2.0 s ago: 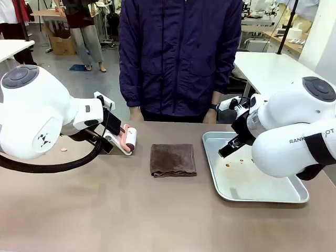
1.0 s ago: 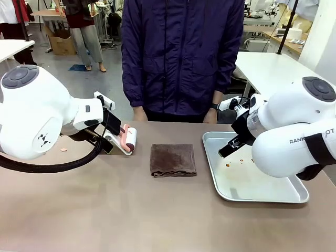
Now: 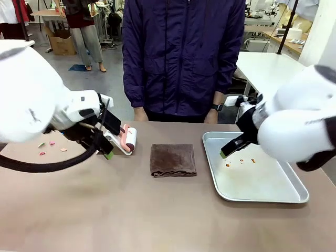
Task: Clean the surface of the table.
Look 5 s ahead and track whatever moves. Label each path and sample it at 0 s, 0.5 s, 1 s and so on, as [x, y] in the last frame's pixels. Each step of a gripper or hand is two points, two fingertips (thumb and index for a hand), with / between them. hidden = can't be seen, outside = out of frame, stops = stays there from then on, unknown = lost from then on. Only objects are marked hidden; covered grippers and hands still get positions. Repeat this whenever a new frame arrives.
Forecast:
robot's left gripper: [111, 157]/[92, 148] [85, 117]/[65, 121] [4, 99]/outside outside outside outside [40, 76]/[26, 92] [83, 104]/[67, 115] [97, 109]/[82, 121] [97, 111]/[82, 123] [101, 110]/[85, 122]
robot's right gripper: [241, 146]/[222, 155] [267, 143]/[252, 133] [315, 137]/[313, 113] outside outside [334, 135]/[331, 110] [277, 126]/[261, 109] [222, 141]/[200, 134] [205, 158]/[182, 152] [205, 155]/[183, 149] [209, 156]/[185, 152]

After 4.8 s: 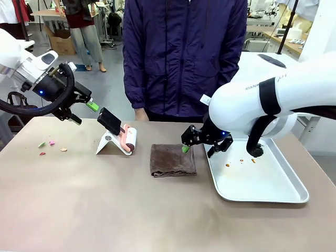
pink lint roller with black handle: [120, 131] [120, 131] [120, 131] [120, 131] [120, 131] [120, 131] [121, 130] [122, 130] [124, 125] [121, 113] [70, 117]
brown towel: [173, 160] [173, 160] [173, 160] [173, 160] [173, 160] [173, 160] [173, 160] [173, 160] [170, 159] [169, 149] [212, 137]
robot's left gripper: [98, 111]/[83, 123] [106, 109]/[92, 121] [112, 111]/[98, 123] [115, 112]/[102, 125] [114, 114]/[103, 125] [113, 118]/[106, 124] [112, 120]/[109, 123] [112, 120]/[109, 123] [114, 115]/[111, 118] [108, 104]/[106, 108] [57, 87]/[58, 93]
robot's right gripper: [208, 156]/[185, 151] [201, 156]/[178, 152] [196, 158]/[173, 154] [196, 160]/[174, 156] [196, 161]/[174, 157] [187, 163]/[182, 162] [185, 161]/[180, 160] [183, 161]/[182, 160] [179, 157]/[177, 156] [172, 141]/[171, 139] [197, 139]/[196, 137]

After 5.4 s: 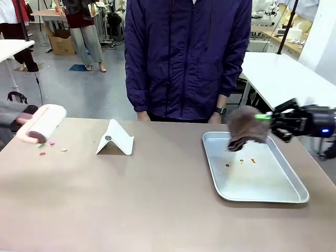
pink lint roller with black handle: [28, 121] [20, 122] [12, 123] [8, 124] stops
brown towel: [247, 127] [268, 133] [290, 138] [298, 140] [298, 140] [298, 140] [298, 140] [296, 142] [286, 147] [277, 155] [269, 161]
hand on the left: [151, 125]/[146, 132] [151, 125]/[147, 132] [152, 125]/[147, 132] [153, 125]/[148, 132] [153, 125]/[149, 132] [153, 124]/[148, 131] [152, 124]/[147, 131] [150, 124]/[145, 131] [148, 125]/[143, 132] [145, 125]/[140, 132] [142, 126]/[137, 133]
hand on the right: [208, 127]/[213, 134] [208, 127]/[213, 134] [209, 127]/[213, 133] [209, 126]/[214, 133] [206, 119]/[207, 125] [209, 112]/[214, 120] [219, 110]/[235, 124] [218, 110]/[234, 123] [216, 110]/[232, 122] stops
robot's left gripper: outside/[3, 116] outside outside outside stops
robot's right gripper: [250, 122]/[251, 120] [298, 128]/[299, 126] [307, 134]/[308, 131] [307, 134]/[307, 132] [307, 134]/[307, 132] [307, 134]/[307, 132] [307, 134]/[307, 132] [304, 134]/[305, 132] [287, 139]/[286, 138] [282, 150]/[281, 149] [267, 158]/[265, 157]

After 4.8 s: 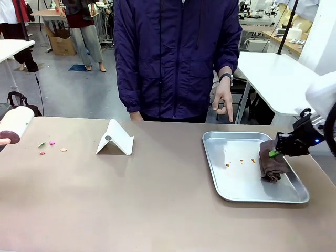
brown towel: [273, 161] [263, 162] [249, 161] [231, 160] [227, 161] [235, 159] [250, 155] [258, 155] [257, 150] [257, 135] [270, 130]
hand on the left: [144, 125]/[139, 132] [139, 126]/[134, 133] [131, 129]/[127, 136] [129, 131]/[124, 137] [130, 130]/[125, 137] [136, 126]/[131, 133] [143, 124]/[139, 131] stops
hand on the right: [214, 110]/[231, 122] [212, 113]/[228, 123] [207, 122]/[216, 126] [204, 126]/[209, 131] [204, 126]/[209, 132] [202, 125]/[208, 131] [204, 123]/[209, 130] stops
robot's right gripper: [273, 156]/[271, 155] [258, 159]/[257, 158] [240, 159]/[238, 158] [220, 159]/[219, 158] [218, 160]/[217, 160] [228, 158]/[227, 157] [251, 154]/[249, 153] [259, 152]/[258, 151] [255, 142]/[253, 140] [259, 125]/[259, 123] [280, 120]/[281, 117]

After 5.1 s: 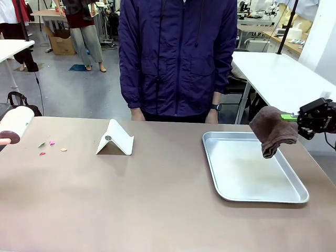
pink lint roller with black handle: [9, 125] [9, 125] [9, 125] [9, 125] [9, 127] [8, 132] [9, 138] [15, 144] [22, 143] [35, 141] [51, 137]
magenta paper scrap: [52, 143] [52, 143] [52, 143] [52, 143] [52, 143] [52, 143] [52, 143] [52, 143] [52, 143] [59, 139] [71, 131]
peach paper scrap: [64, 150] [64, 150] [64, 150] [64, 150] [64, 150] [64, 150] [64, 150] [64, 150] [64, 150] [66, 149] [71, 149]
robot's left gripper: outside outside outside outside outside outside outside outside outside [18, 140]/[17, 144] [39, 136]/[37, 140]

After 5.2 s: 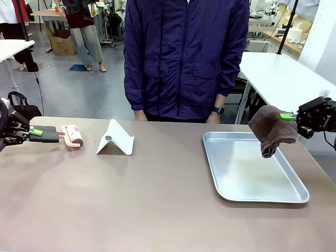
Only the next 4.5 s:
pink lint roller with black handle: [57, 135] [28, 133] [2, 131] [1, 141] [2, 141] [4, 140] [17, 136] [60, 130] [111, 124] [124, 133]
brown towel: [272, 129] [272, 129] [272, 129] [272, 129] [272, 129] [269, 128] [250, 119] [217, 128] [179, 141] [179, 153]
green paper scrap: hidden hidden [12, 129] [1, 143] [2, 145] [10, 143] [50, 136] hidden hidden hidden
magenta paper scrap: [76, 129] [36, 123] hidden hidden hidden hidden [44, 129] [82, 127] [131, 124] [141, 134]
robot's left gripper: [41, 135]/[40, 139] [22, 118]/[23, 123] outside outside outside outside outside [52, 111]/[52, 116] [106, 115]/[102, 118] [115, 126]/[111, 128]
robot's right gripper: [279, 120]/[280, 118] [279, 120]/[280, 118] [279, 120]/[280, 118] [279, 120]/[280, 118] [279, 120]/[280, 118] [279, 120]/[280, 118] [263, 113]/[264, 111] [202, 111]/[201, 109] [172, 132]/[171, 130] [182, 148]/[181, 147]

